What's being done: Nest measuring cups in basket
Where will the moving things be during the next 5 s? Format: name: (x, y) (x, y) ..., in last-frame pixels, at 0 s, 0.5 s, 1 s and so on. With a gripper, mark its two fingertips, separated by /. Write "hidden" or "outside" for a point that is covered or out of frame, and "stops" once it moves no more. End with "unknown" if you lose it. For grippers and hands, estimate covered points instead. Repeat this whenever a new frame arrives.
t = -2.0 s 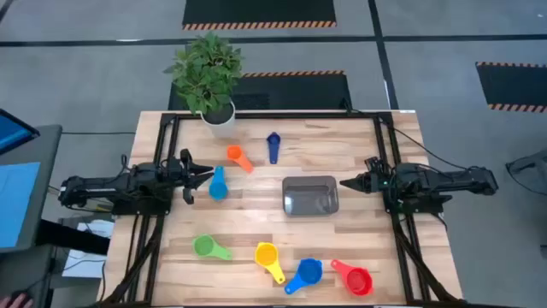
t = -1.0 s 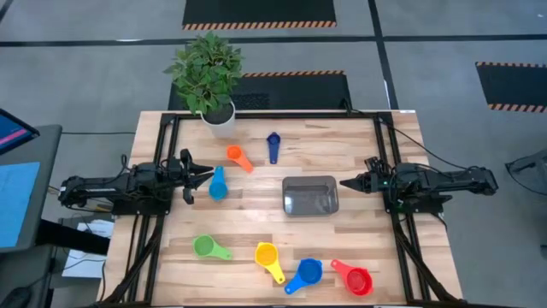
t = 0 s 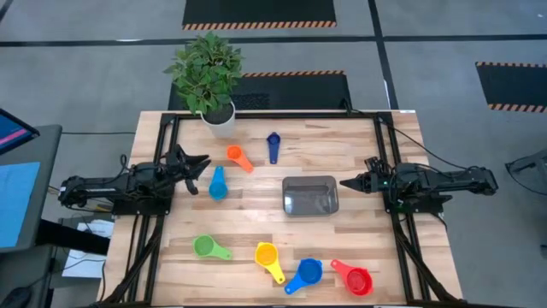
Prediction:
robot's left gripper: (209, 157)/(211, 161) (209, 157)/(211, 160) (215, 174)/(215, 179) (215, 174)/(215, 179) (214, 163)/(215, 166) (213, 152)/(214, 156) (283, 175)/(282, 180) (338, 209)/(336, 214) (345, 231)/(341, 242) (308, 214)/(307, 225) (256, 201)/(256, 207)
robot's right gripper: (340, 182)/(340, 182) (340, 180)/(340, 179) (342, 163)/(342, 162) (344, 156)/(344, 155) (344, 154)/(345, 153) (341, 164)/(342, 162) (343, 159)/(344, 157) (358, 149)/(359, 148) (353, 160)/(354, 158) (351, 173)/(351, 173) (343, 221)/(343, 220)

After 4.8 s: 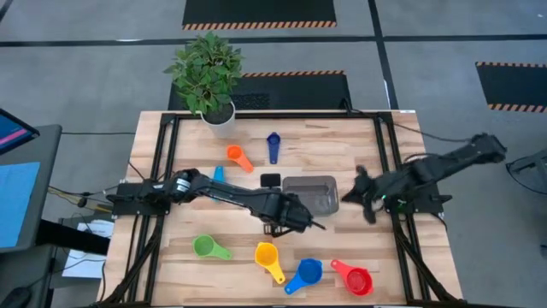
red measuring cup: (355, 278) (355, 278) (355, 278) (352, 273) (349, 269) (338, 243) (317, 205) (307, 197) stops
robot's left gripper: (272, 197)/(272, 204) (237, 187)/(237, 192) (245, 191)/(247, 196) (245, 190)/(247, 195) (245, 190)/(247, 195) (245, 190)/(247, 195) (245, 190)/(247, 194) (263, 184)/(265, 189) (266, 183)/(268, 188) (264, 183)/(265, 188) (259, 184)/(261, 188)
robot's right gripper: (340, 204)/(340, 203) (353, 242)/(353, 239) (364, 265)/(365, 260) (363, 275)/(365, 265) (357, 269)/(357, 266) (347, 241)/(347, 240) (317, 193)/(317, 193) (313, 194)/(313, 193) (307, 190)/(307, 189) (307, 195)/(307, 190) (309, 194)/(310, 184)

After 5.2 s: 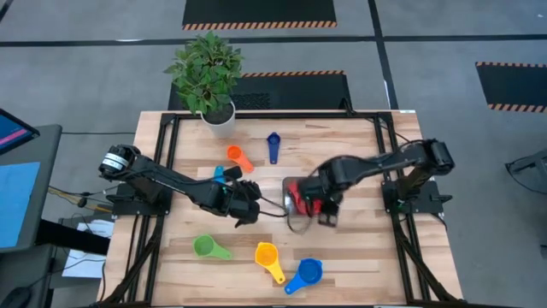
large blue measuring cup: (306, 275) (306, 275) (306, 275) (306, 275) (305, 274) (303, 266) (309, 229) (303, 194) (303, 198) (308, 198) (309, 199)
robot's left gripper: (252, 186)/(253, 191) (220, 191)/(223, 195) (214, 211)/(217, 215) (219, 211)/(222, 215) (220, 210)/(223, 214) (222, 210)/(225, 215) (224, 209)/(227, 214) (225, 204)/(229, 208) stops
robot's right gripper: (330, 213)/(332, 204) (361, 238)/(365, 230) (346, 255)/(350, 248) (318, 260)/(317, 252) (309, 269)/(309, 258) (303, 259)/(303, 258) (314, 206)/(314, 206) (312, 190)/(313, 190) (313, 194)/(315, 192) (317, 197)/(323, 191) (288, 233)/(289, 226)

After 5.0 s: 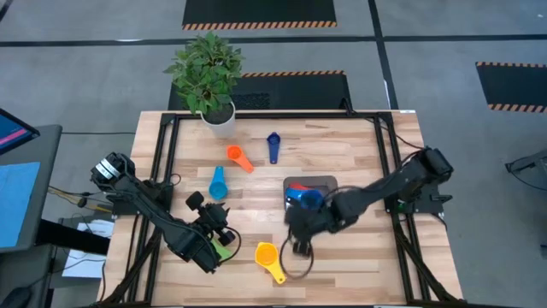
yellow measuring cup: (269, 260) (269, 260) (267, 276) (256, 278) (245, 272) (245, 272) (245, 272) (245, 274) (245, 271) (244, 268) (245, 265)
green measuring cup: (213, 246) (213, 246) (213, 246) (213, 246) (213, 246) (213, 246) (213, 246) hidden (214, 240) stops
robot's left gripper: (225, 203)/(229, 208) (224, 205)/(227, 209) (224, 205)/(227, 209) (224, 205)/(227, 209) (244, 230)/(246, 235) (245, 249)/(247, 254) (244, 264)/(246, 276) (246, 266)/(249, 277) (250, 270)/(251, 275) (250, 269)/(251, 274) (249, 264)/(250, 271)
robot's right gripper: (288, 233)/(289, 226) (269, 245)/(270, 237) (265, 254)/(266, 244) (264, 251)/(264, 242) (303, 238)/(304, 232) (343, 225)/(346, 220) (356, 225)/(361, 220) stops

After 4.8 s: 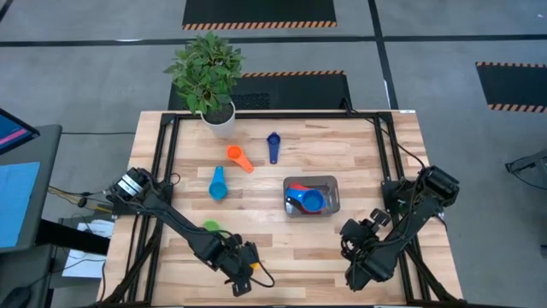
yellow measuring cup: (244, 268) (247, 260) (258, 227) (291, 189) (308, 186) (311, 191) (310, 195) (310, 196) hidden (311, 197) (311, 197)
robot's left gripper: (249, 267)/(250, 274) (250, 261)/(250, 263) (264, 237)/(264, 238) (297, 198)/(297, 198) (319, 204)/(319, 204) (321, 206)/(321, 206) (319, 207)/(319, 207) (319, 207)/(319, 208) (317, 205)/(318, 209) (267, 205)/(268, 210) (229, 206)/(230, 210)
robot's right gripper: (356, 225)/(360, 219) (356, 224)/(360, 219) (363, 222)/(366, 216) (371, 221)/(375, 216) (368, 220)/(372, 215) (368, 220)/(372, 215) (368, 220)/(372, 215) (368, 221)/(372, 215) (368, 221)/(372, 216) (367, 220)/(370, 215) (338, 212)/(341, 206)

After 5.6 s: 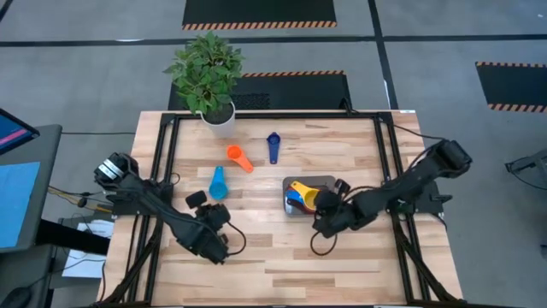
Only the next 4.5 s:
green measuring cup: hidden hidden (211, 238) (211, 238) (211, 238) (211, 238) (217, 230) (243, 220) (279, 211) (300, 206)
robot's left gripper: (216, 209)/(218, 213) (219, 208)/(221, 212) (210, 230)/(212, 234) (207, 235)/(208, 246) (205, 237)/(206, 248) (204, 236)/(204, 246) (211, 232)/(211, 232) (246, 201)/(246, 201) (292, 193)/(292, 193) (300, 199)/(300, 199)
robot's right gripper: (315, 204)/(318, 198) (314, 204)/(316, 201) (316, 197)/(317, 193) (322, 198)/(324, 194) (323, 198)/(325, 194) (323, 198)/(325, 194) (324, 203)/(326, 199) (347, 220)/(348, 216) (358, 229)/(360, 225) (364, 236)/(365, 232)

